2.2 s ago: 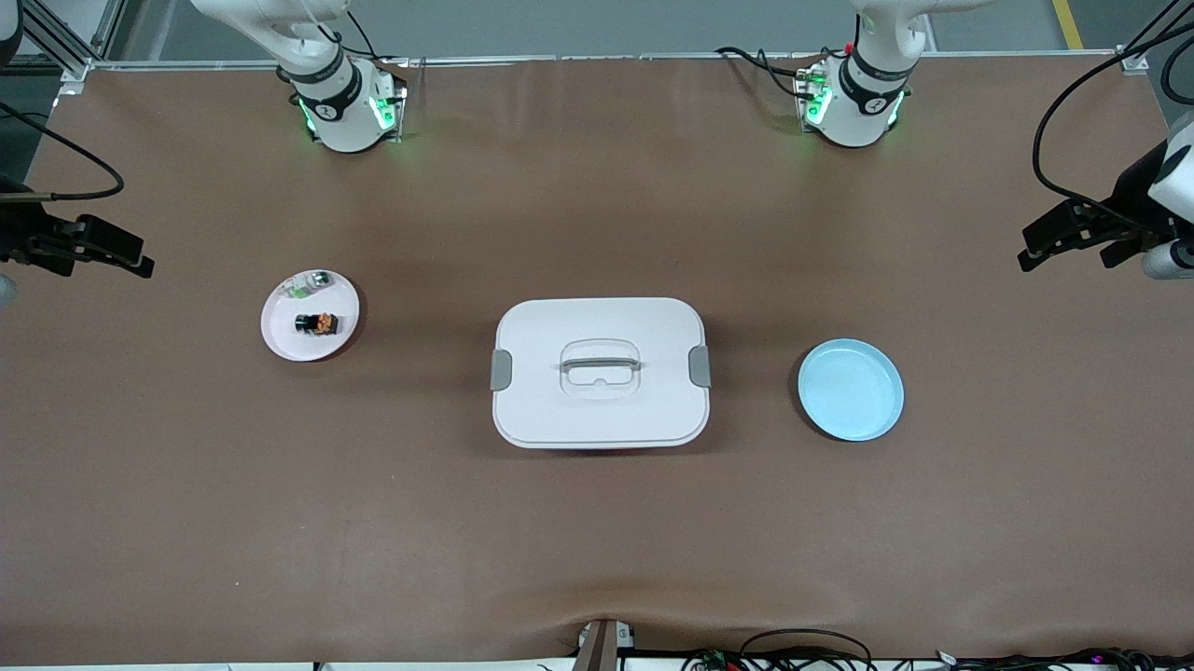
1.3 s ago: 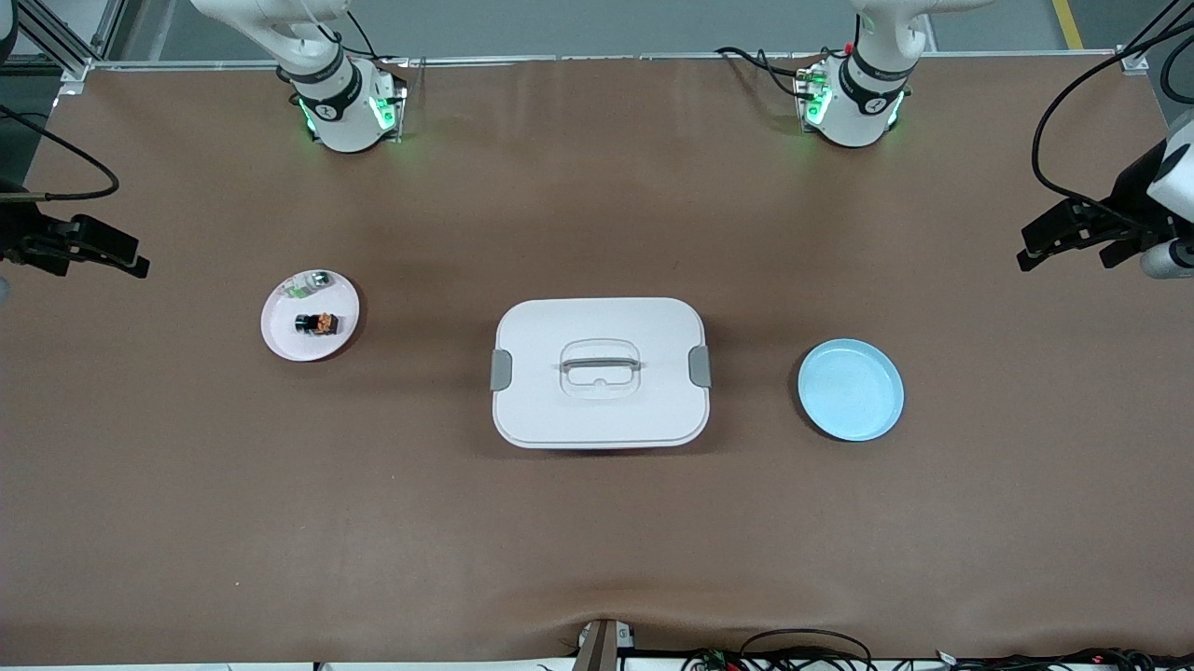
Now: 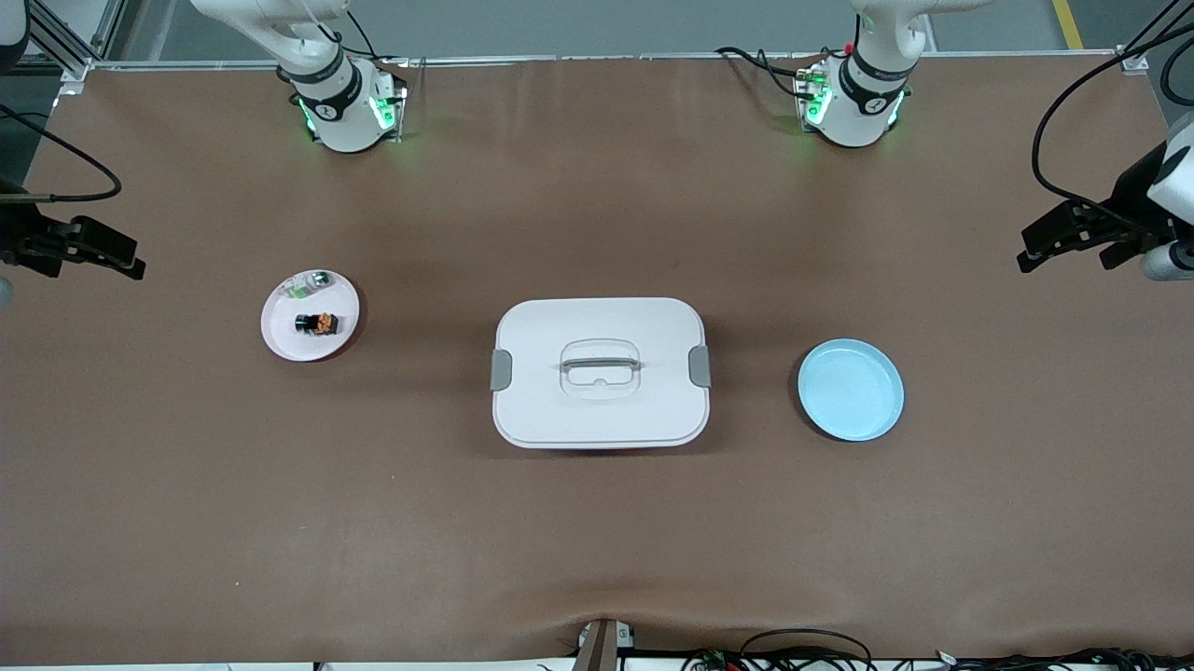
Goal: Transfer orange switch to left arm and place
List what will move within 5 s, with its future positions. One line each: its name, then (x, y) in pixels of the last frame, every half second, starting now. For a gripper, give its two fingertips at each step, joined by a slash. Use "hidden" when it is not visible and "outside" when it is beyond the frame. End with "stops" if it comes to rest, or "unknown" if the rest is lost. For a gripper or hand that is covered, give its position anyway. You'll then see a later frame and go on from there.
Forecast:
robot's right gripper: (62, 270)/(140, 272) (61, 272)/(139, 274) (61, 272)/(138, 274) (67, 270)/(144, 272) (86, 271)/(158, 274) (140, 301)/(208, 301) (201, 306)/(261, 305) (232, 302)/(287, 300) (250, 304)/(302, 303) (256, 315)/(306, 315) (268, 322)/(316, 323)

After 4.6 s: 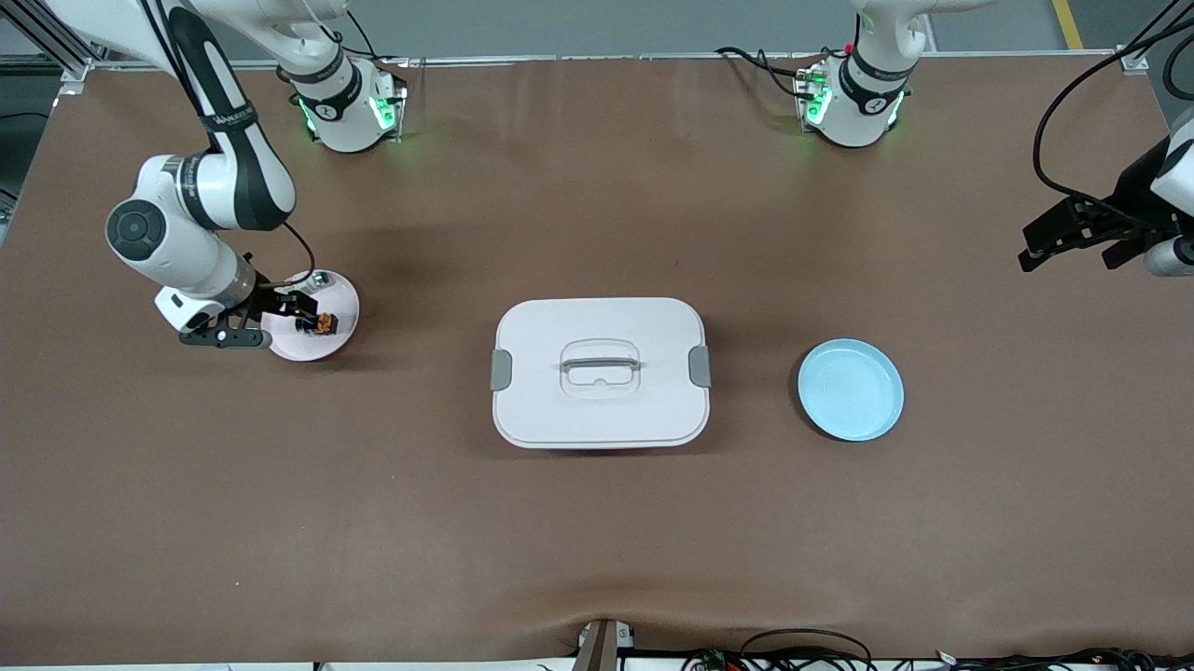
orange and black switch: (317, 324) (317, 324) (317, 324) (317, 324) (313, 323) (299, 318) (278, 314) (307, 313) (369, 296) (488, 295) (556, 314)
robot's left gripper: (1025, 265)/(1102, 263) (1025, 265)/(1102, 263) (1025, 265)/(1102, 263) (1025, 265)/(1102, 263) (1025, 265)/(1102, 263) (1025, 265)/(1102, 263) (1007, 260)/(1079, 262) (948, 242)/(994, 258) (831, 265)/(858, 283) (746, 265)/(777, 285) (677, 280)/(711, 294)
robot's right gripper: (259, 317)/(308, 318) (270, 322)/(318, 324) (286, 327)/(333, 328) (295, 326)/(340, 326) (300, 327)/(337, 327) (279, 321)/(315, 323) (244, 313)/(283, 318) (279, 302)/(313, 317) (359, 276)/(389, 304) (481, 264)/(506, 305) (557, 287)/(571, 333)

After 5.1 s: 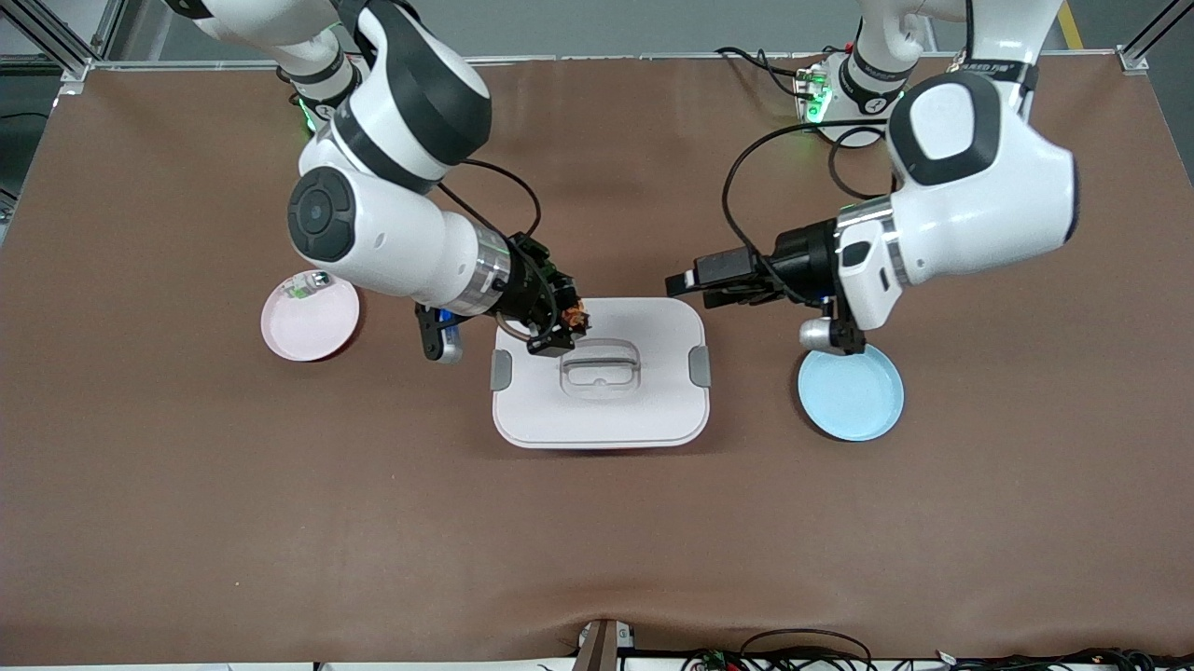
orange and black switch: (571, 319) (614, 321) (629, 328) (634, 329) (637, 330) (650, 326) (671, 320) (711, 308) (849, 286) (918, 302) (915, 332)
robot's left gripper: (666, 289)/(701, 300) (623, 317)/(661, 322) (608, 313)/(647, 318) (610, 316)/(647, 321) (616, 320)/(631, 322) (616, 320)/(631, 323) (627, 324)/(643, 327) (692, 297)/(709, 303) (828, 268)/(847, 273) (905, 289)/(921, 281) (898, 346)/(908, 328)
robot's right gripper: (568, 285)/(581, 333) (612, 286)/(619, 334) (629, 290)/(635, 338) (631, 294)/(637, 341) (636, 296)/(641, 344) (635, 293)/(641, 346) (617, 297)/(623, 362) (538, 303)/(562, 364) (429, 312)/(475, 355) (334, 328)/(398, 346) (216, 348)/(288, 350)

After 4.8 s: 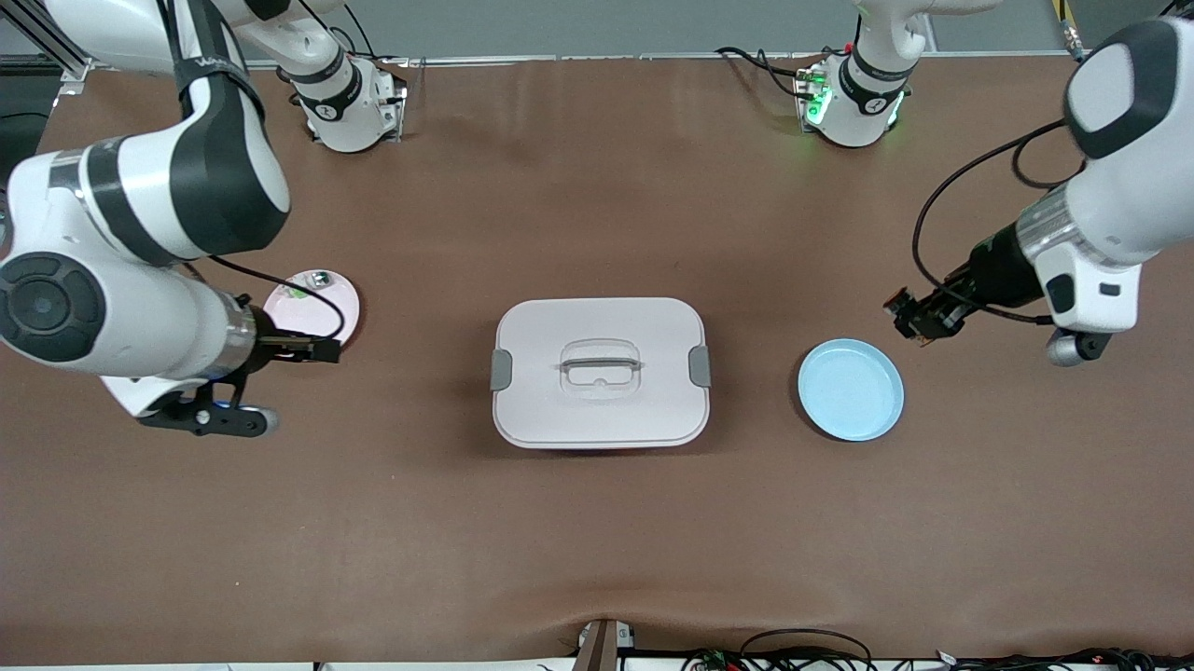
orange and black switch: (918, 326) (909, 342) (900, 356) (889, 360) (873, 362) (864, 373) (856, 383) (853, 387) stops
robot's left gripper: (901, 332)/(913, 316) (905, 361)/(910, 341) (911, 371)/(909, 351) (900, 371)/(894, 352) (879, 372)/(874, 353) (862, 374)/(859, 356) (858, 397)/(855, 379) (851, 400)/(848, 382) (851, 402)/(848, 383) (862, 428)/(854, 380) (875, 439)/(881, 391)
robot's right gripper: (256, 344)/(326, 351) (153, 354)/(225, 352) (112, 354)/(184, 355) (119, 336)/(189, 338) (96, 329)/(167, 333) (77, 333)/(149, 338) (57, 334)/(131, 339) (54, 334)/(126, 340) (32, 303)/(109, 308) (31, 283)/(109, 287) (34, 272)/(109, 280)

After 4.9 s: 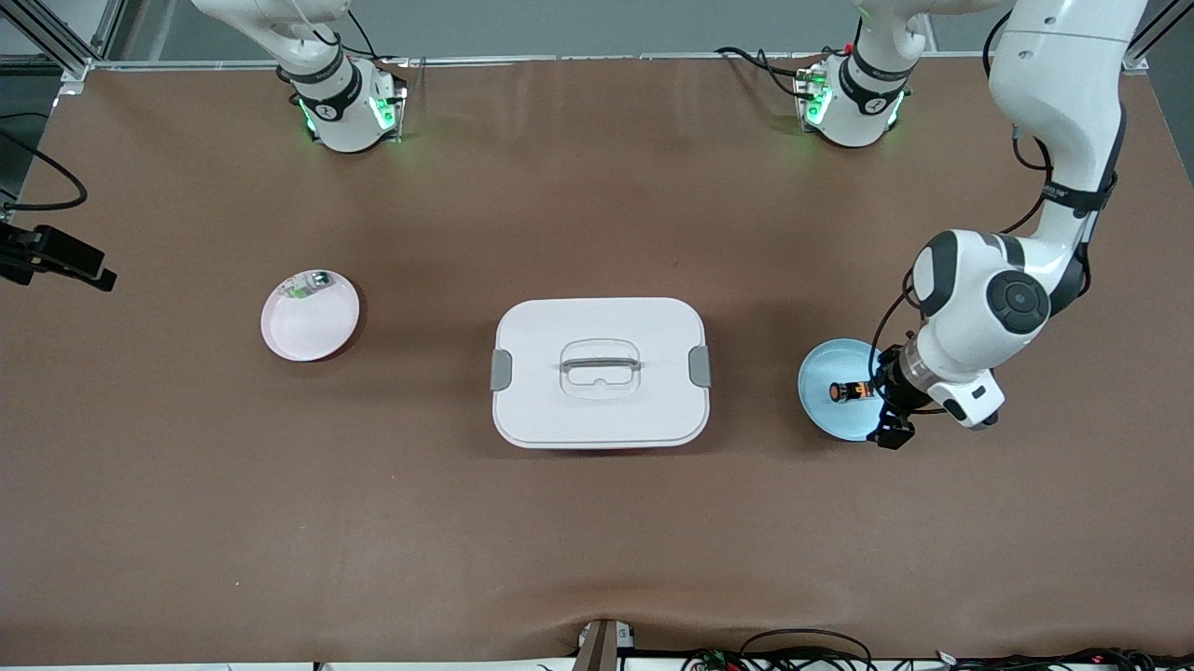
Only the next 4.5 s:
robot's left gripper: (873, 439)/(873, 389) (900, 431)/(926, 393) (949, 383)/(998, 361) (986, 340)/(1045, 328) (1010, 289)/(1077, 283) (1054, 265)/(1131, 262) (1086, 293)/(1168, 290) (1071, 295)/(1151, 293) (1061, 275)/(1141, 274) (1054, 264)/(1131, 261)
robot's right gripper: (34, 277)/(110, 283) (45, 256)/(118, 266) (50, 257)/(120, 269) (51, 257)/(117, 270) (59, 259)/(126, 270) stops

